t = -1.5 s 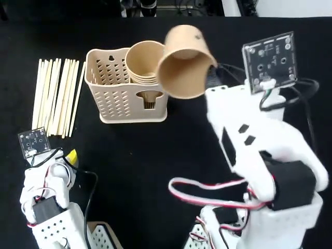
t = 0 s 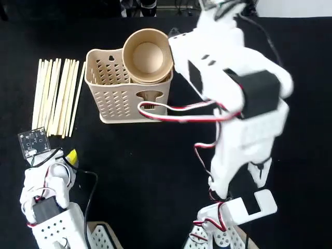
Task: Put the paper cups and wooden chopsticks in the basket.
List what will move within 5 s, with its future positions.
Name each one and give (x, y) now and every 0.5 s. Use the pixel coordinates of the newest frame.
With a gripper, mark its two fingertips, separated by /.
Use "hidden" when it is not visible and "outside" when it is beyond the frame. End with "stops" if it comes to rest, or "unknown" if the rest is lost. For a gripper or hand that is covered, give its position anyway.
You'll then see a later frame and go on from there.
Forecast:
brown paper cup: (148, 56) (148, 60) (148, 64) (148, 65) (148, 65) (148, 65) (148, 65) (145, 62) (142, 61) stops
stack of brown paper cups: (148, 72) (148, 72) (148, 72) (148, 72) (148, 72) (148, 72) (148, 72) (145, 68) (142, 68) stops
beige plastic basket: (129, 86) (129, 86) (129, 86) (129, 86) (129, 86) (129, 86) (129, 86) (127, 80) stops
wooden chopstick: (66, 98) (66, 98) (66, 98) (66, 98) (66, 98) (66, 98) (66, 98) (66, 98) (66, 98) (61, 98) (57, 98)
wooden chopstick: (62, 97) (62, 97) (62, 97) (62, 97) (62, 97) (62, 97) (62, 97) (62, 97) (62, 97) (58, 97) (54, 97)
wooden chopstick: (60, 97) (60, 97) (60, 97) (60, 97) (60, 97) (60, 97) (60, 97) (60, 97) (60, 97) (56, 97) (52, 97)
left gripper: (71, 151)/(75, 149) (71, 151)/(75, 149) (71, 151)/(75, 149) (71, 151)/(75, 149) (63, 142)/(68, 141) (51, 131)/(56, 131) (48, 87)/(63, 87) (45, 84)/(66, 82) (44, 90)/(66, 88) (46, 96)/(62, 95) (48, 98)/(57, 97)
right gripper: (168, 39)/(172, 33) (153, 38)/(159, 31) (139, 36)/(146, 30) (169, 62)/(179, 58) (205, 101)/(214, 99) (211, 126)/(216, 125) (210, 125)/(215, 123) stops

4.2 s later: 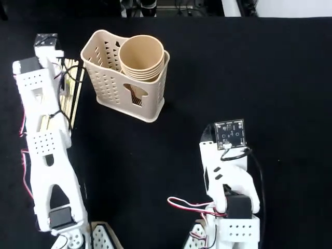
wooden chopstick: (66, 98) (58, 98) (56, 98) (57, 83) (66, 117) (86, 110) (85, 112) (85, 114) (85, 114) hidden (85, 114)
wooden chopstick: (62, 97) (55, 97) (53, 97) (52, 91) (63, 145) (63, 148) (68, 140) (71, 136) stops
wooden chopstick: (60, 97) (53, 97) (52, 97) hidden (46, 119) (32, 108) (44, 65) (62, 39) (62, 15) (85, 21) (102, 48)
wooden chopstick: (54, 97) (51, 97) (50, 97) hidden (44, 119) (31, 110) (42, 67) (61, 40) (60, 16) (83, 22) (101, 57)
left gripper: (44, 95)/(65, 93) (48, 98)/(59, 96) (49, 98)/(55, 97) (50, 78)/(56, 77) (41, 106)/(47, 105) (33, 113)/(38, 110) (40, 65)/(46, 62) (58, 38)/(64, 34) (51, 11)/(58, 10) (77, 16)/(84, 16) (59, 33)/(78, 32)
right gripper: (209, 125)/(214, 123) (208, 125)/(213, 123) (208, 125)/(213, 123) (207, 125)/(212, 124) (206, 125)/(211, 124) (201, 126)/(206, 125) (201, 126)/(206, 125) (201, 126)/(206, 125) (199, 126)/(204, 125) stops

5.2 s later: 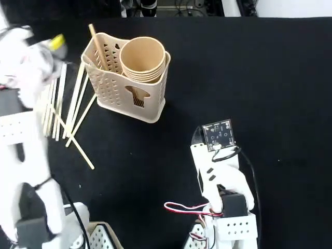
wooden chopstick: (71, 136) (71, 136) (74, 135) (81, 133) (83, 129) (86, 126) stops
wooden chopstick: (103, 58) (107, 55) (107, 55) (107, 55) (107, 55) (107, 55) (107, 55) (107, 55) (107, 55) (104, 57) (110, 55)
pair of wooden chopsticks: (45, 98) (45, 98) (45, 100) (40, 94) (27, 67) (20, 39) (45, 42) (70, 44) (70, 39) (86, 39) (105, 42)
wooden chopstick: (36, 96) (36, 96) (24, 105) (4, 123) (1, 133) hidden hidden hidden (1, 133) stops
wooden chopstick: (38, 99) (38, 99) (26, 104) (7, 113) (6, 115) hidden hidden hidden (6, 115) stops
wooden chopstick: (41, 98) (41, 98) (29, 100) (11, 104) (11, 104) (11, 104) hidden hidden (11, 104) stops
left gripper: (34, 37)/(62, 35) (14, 89)/(42, 82) (32, 105)/(53, 100) (37, 95)/(42, 92) (23, 65)/(29, 61) (15, 31)/(22, 27) (40, 39)/(47, 35) (66, 46)/(73, 44) (63, 34)/(70, 31) (82, 35)/(88, 34) (95, 52)/(111, 47)

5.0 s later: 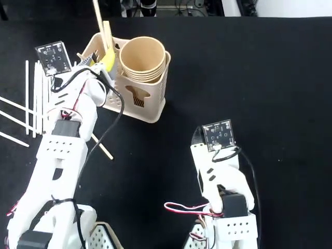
wooden chopstick: hidden (89, 114) (89, 114) (89, 114) (95, 113) stops
wooden chopstick: (85, 127) (85, 127) (85, 127) (85, 127) (84, 128) (77, 119) (62, 64) (48, 8) (83, 23) (96, 38) (99, 39)
pair of wooden chopsticks: (105, 42) (104, 56) stops
left gripper: (95, 52)/(111, 47) (73, 48)/(93, 41) (3, 63)/(24, 57) (37, 100)/(61, 94) (55, 102)/(62, 99) (52, 87)/(58, 85) (38, 44)/(44, 42) (23, 0)/(30, 0) (59, 0)/(65, 0) (79, 5)/(84, 3) (88, 21)/(94, 19)

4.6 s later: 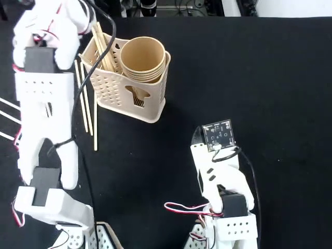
wooden chopstick: (98, 40) (99, 38) (100, 36) (101, 47) (102, 58) stops
wooden chopstick: (1, 133) (1, 133) (1, 133) (1, 133) (1, 133) (1, 133) (1, 133) (1, 135) hidden (1, 145) hidden
left gripper: (82, 6)/(88, 4) (90, 25)/(96, 23) (98, 44)/(104, 42) (92, 49)/(107, 46) (50, 52)/(65, 46) (0, 60)/(1, 51) outside outside outside outside outside

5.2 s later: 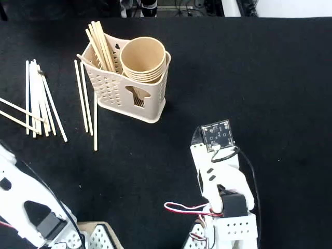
wooden chopstick: hidden hidden hidden hidden (90, 13) (80, 26) (105, 55) stops
left gripper: outside outside outside outside (85, 9)/(91, 8) (74, 21)/(80, 19) (46, 33)/(76, 27) (0, 73)/(3, 63) (0, 102)/(17, 91) (5, 110)/(21, 101) (9, 106)/(16, 102)
right gripper: (198, 127)/(203, 126) (198, 127)/(203, 126) (194, 128)/(199, 126) (190, 129)/(195, 127) stops

